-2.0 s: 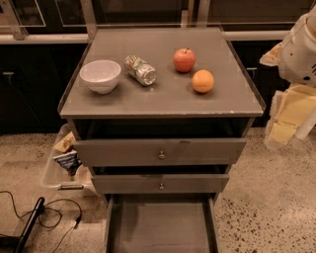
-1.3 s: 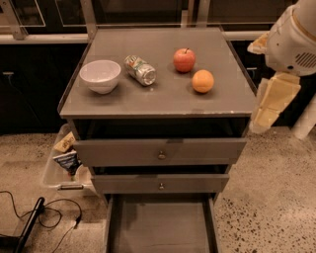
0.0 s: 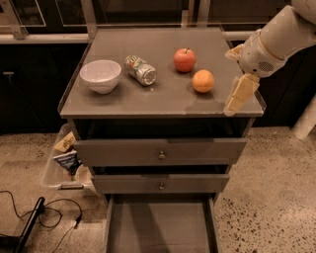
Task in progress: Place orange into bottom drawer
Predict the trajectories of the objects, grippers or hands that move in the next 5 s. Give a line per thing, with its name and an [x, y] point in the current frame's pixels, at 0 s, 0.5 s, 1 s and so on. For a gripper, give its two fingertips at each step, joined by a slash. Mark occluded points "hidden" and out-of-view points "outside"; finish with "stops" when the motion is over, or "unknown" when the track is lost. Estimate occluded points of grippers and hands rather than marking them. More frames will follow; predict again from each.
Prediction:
orange: [203, 81] [203, 81] [203, 81] [203, 81] [203, 81] [202, 82] [202, 83] [202, 83] [207, 83] [218, 88] [232, 102]
robot gripper: [226, 55]/[228, 113] [220, 60]/[218, 115] [215, 60]/[210, 111] [210, 57]/[205, 105] [207, 58]/[201, 102] [201, 69]/[198, 96] [198, 73]/[197, 93] [198, 73]/[197, 93] [203, 72]/[202, 94] [213, 75]/[212, 101] [228, 87]/[226, 118]

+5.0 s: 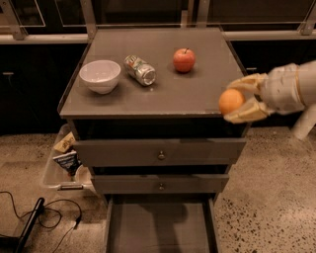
orange: [232, 102] [230, 137] [220, 163] [220, 164] [209, 186] [196, 210] [186, 221] [184, 222] stops
robot gripper: [228, 87]/[226, 118] [225, 122]/[223, 152] [214, 150]/[215, 178] [214, 151]/[215, 178] [205, 173]/[205, 199] [193, 199]/[192, 223] [184, 210]/[182, 233] [182, 211]/[180, 234] [182, 212]/[179, 234] stops

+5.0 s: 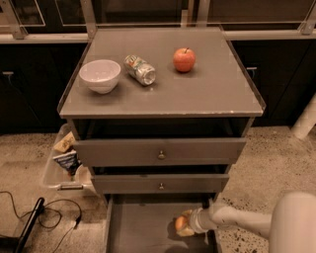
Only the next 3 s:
robot gripper: [182, 214]/[178, 233] [183, 215]/[179, 233] [180, 215]/[176, 232] [178, 213]/[174, 231] [178, 213]/[174, 231] [179, 212]/[174, 232] [182, 208]/[173, 238]

